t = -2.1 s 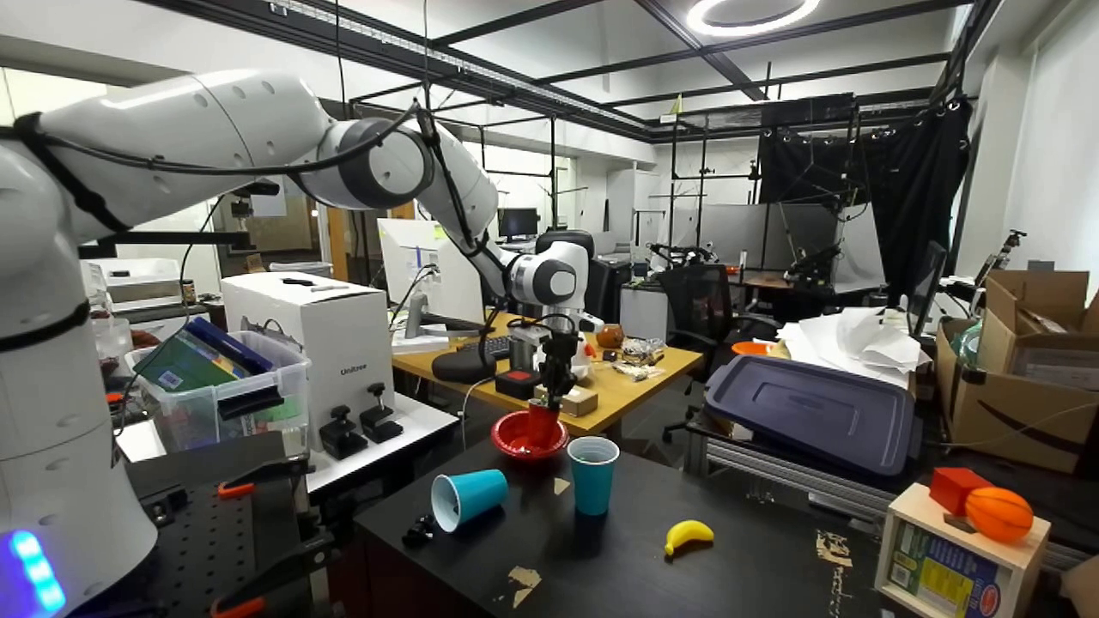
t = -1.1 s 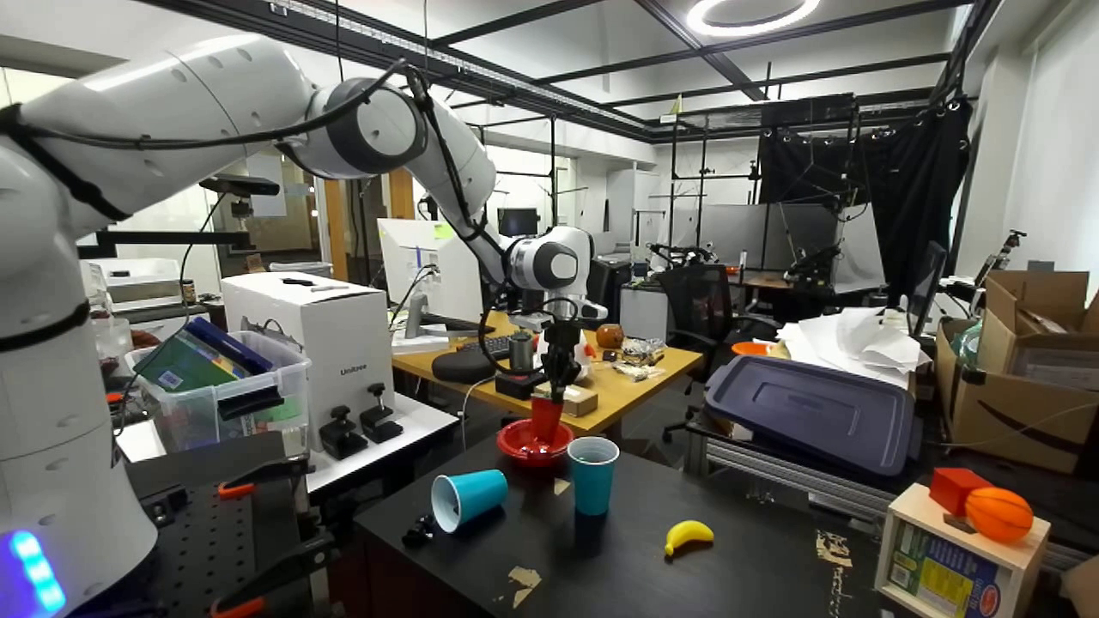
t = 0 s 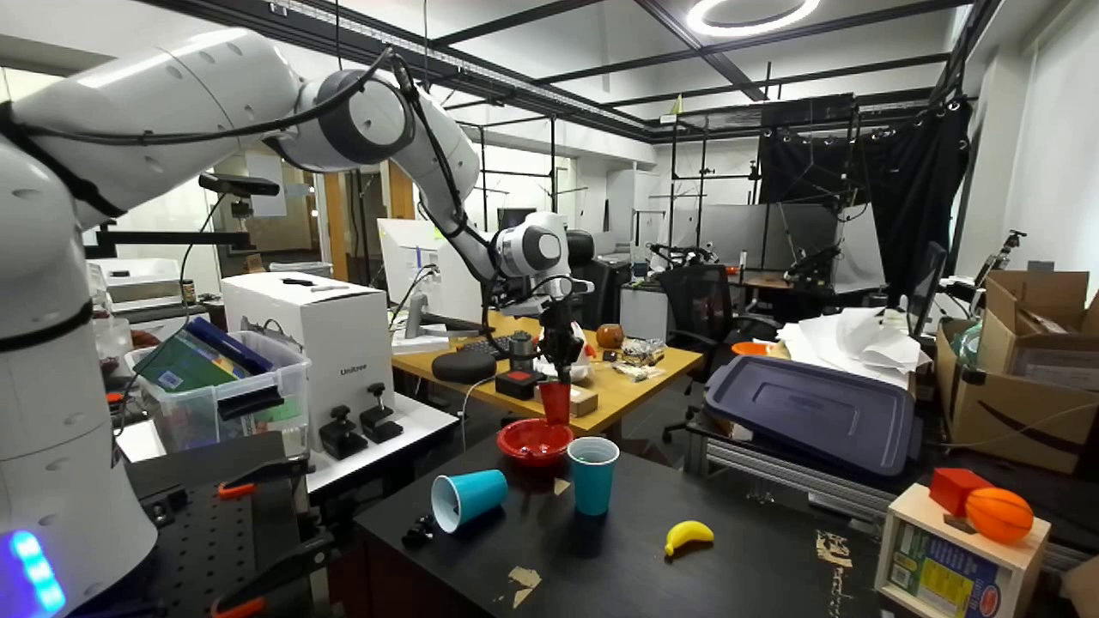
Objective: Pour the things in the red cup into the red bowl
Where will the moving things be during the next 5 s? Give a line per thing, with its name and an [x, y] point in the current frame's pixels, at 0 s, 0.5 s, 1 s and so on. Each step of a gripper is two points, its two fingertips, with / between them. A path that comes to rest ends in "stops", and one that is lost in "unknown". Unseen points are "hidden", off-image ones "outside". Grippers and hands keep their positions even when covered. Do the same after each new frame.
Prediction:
red plastic cup: [555, 403] [564, 393] [574, 393] [574, 401] [575, 403] [578, 403] [580, 403] [583, 399] stops

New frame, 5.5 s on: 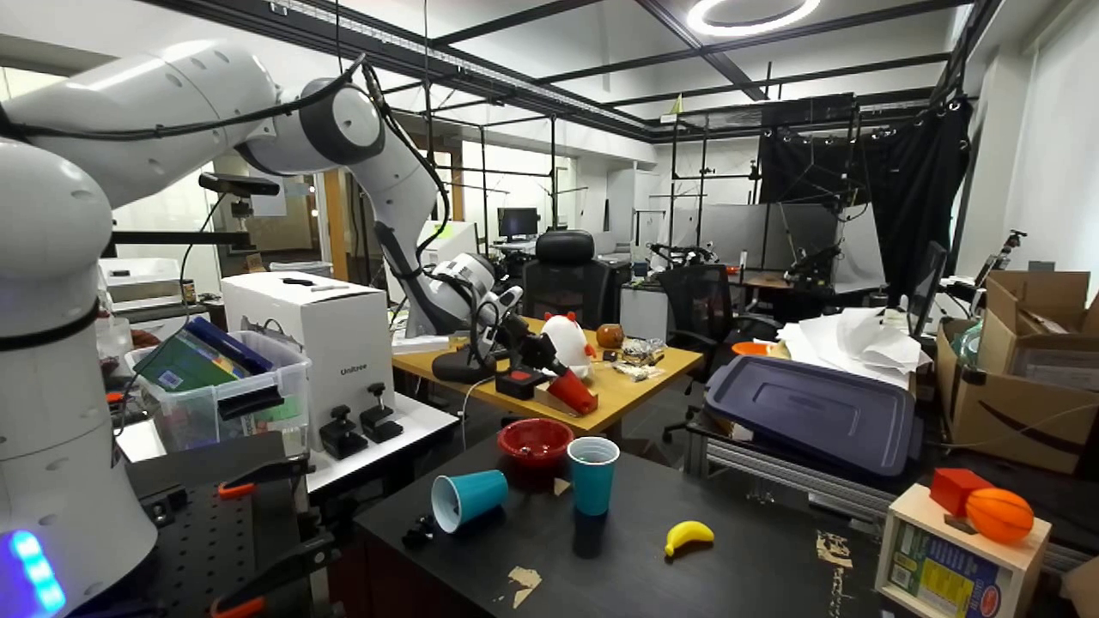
gripper: [564, 372]/[563, 372] [561, 374]/[561, 374] [552, 377]/[551, 378] [544, 378]/[544, 379] [540, 380]/[540, 381] [535, 389]/[535, 390] [547, 383]/[546, 384] [554, 376]/[554, 377] stops

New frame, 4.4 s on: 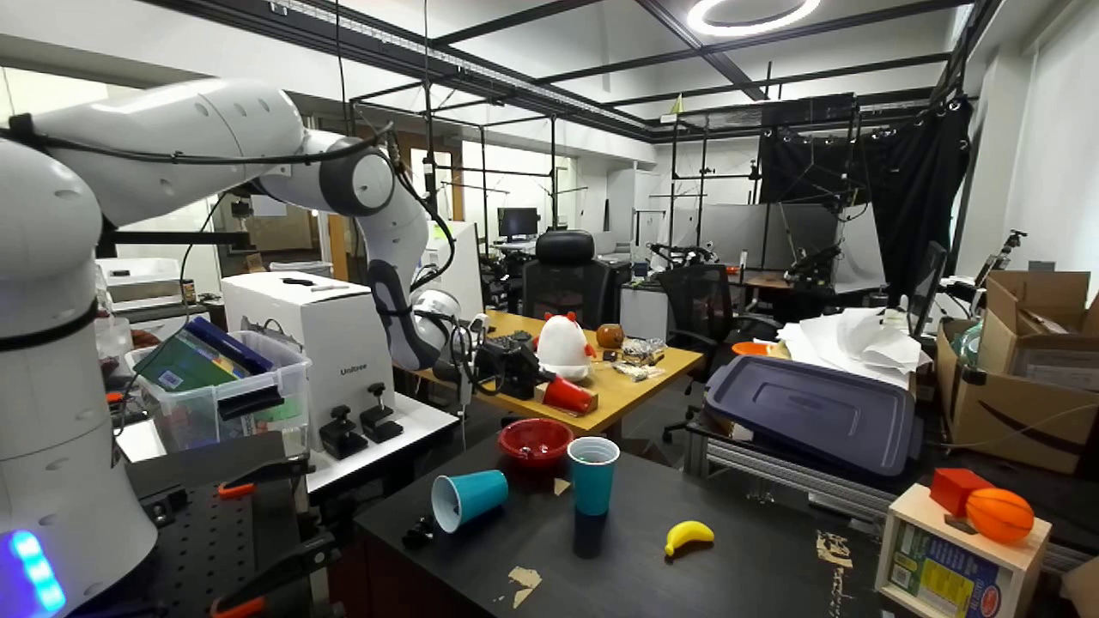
red plastic cup: [570, 397] [572, 396] [572, 394] [570, 390] [569, 385] [568, 380] [568, 376] [572, 363] [572, 358] [572, 352] [570, 348]
gripper: [553, 378]/[553, 379] [555, 379]/[554, 380] [553, 377]/[553, 378] [550, 372]/[550, 373] [548, 370]/[548, 371] [550, 366]/[550, 367] [549, 363]/[549, 364] [550, 353]/[550, 355] [549, 347]/[550, 348] stops

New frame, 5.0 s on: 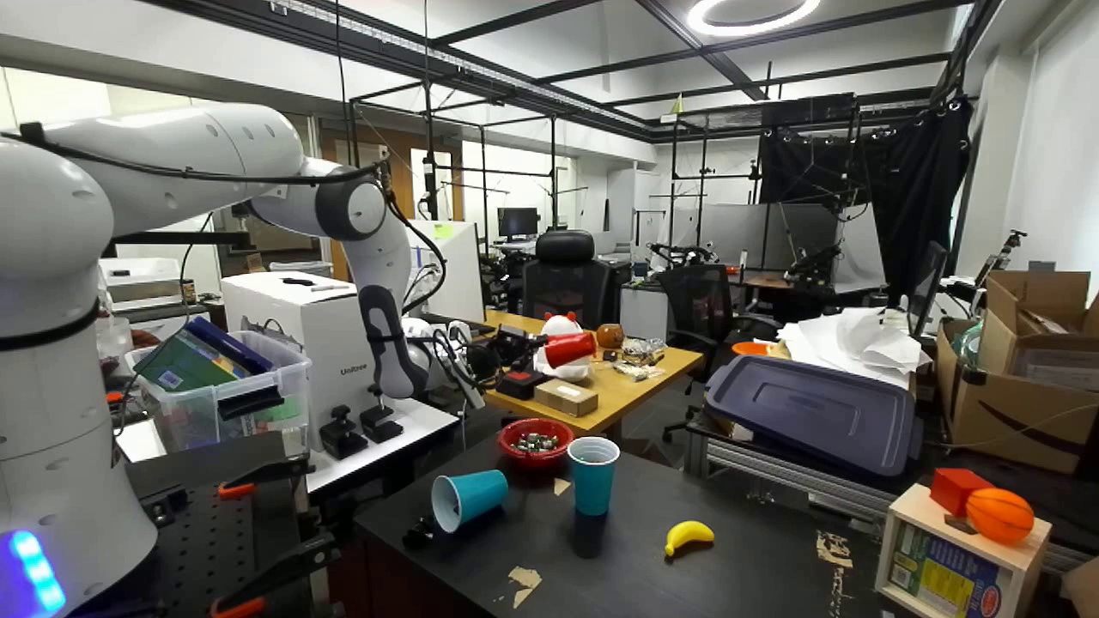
red plastic cup: [570, 348] [570, 347] [568, 350] [562, 368] [561, 362] [560, 364] [558, 371] [559, 374] [560, 378] stops
gripper: [547, 340]/[548, 341] [546, 338]/[546, 340] [545, 341]/[545, 342] [539, 355]/[539, 357] [538, 350]/[539, 352] [537, 354]/[538, 355] [535, 360]/[536, 361] [536, 359]/[536, 360] [537, 368]/[538, 369] stops

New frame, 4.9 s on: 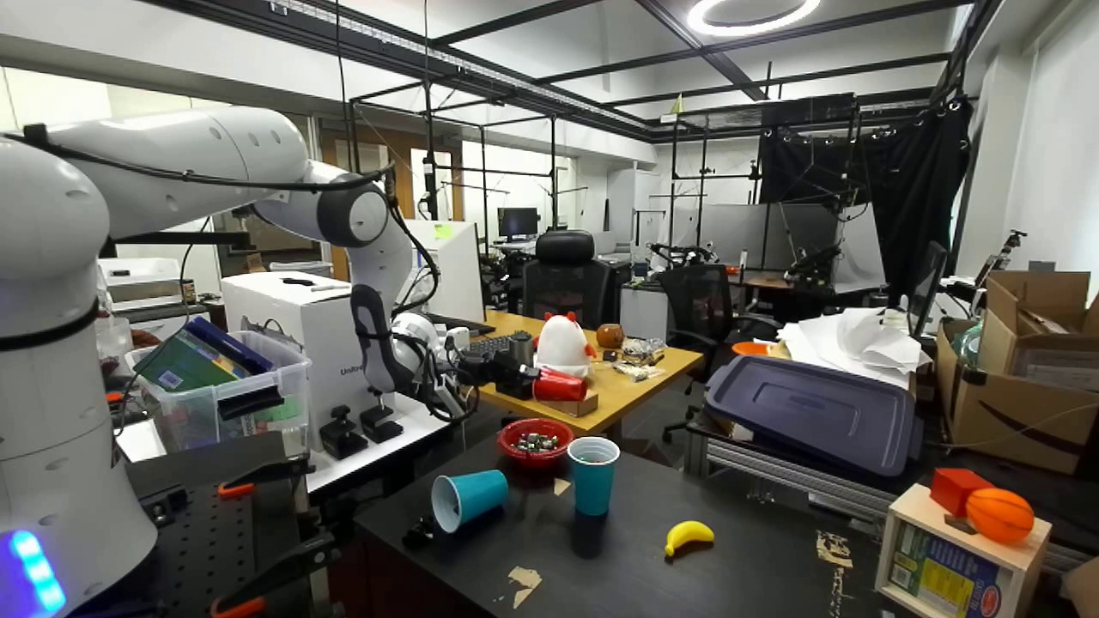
red plastic cup: [560, 386] [560, 387] [556, 402] [559, 407] [558, 414] [556, 419] [557, 423] [558, 430] [563, 456] [574, 473] [580, 475]
gripper: [539, 375]/[539, 376] [539, 376]/[540, 377] [537, 389]/[537, 390] [539, 399]/[539, 399] [539, 402]/[539, 402] [537, 408]/[537, 409] [538, 408]/[538, 409] [537, 404]/[538, 404] [531, 403]/[538, 401] [521, 401]/[539, 396] [521, 402]/[537, 396]

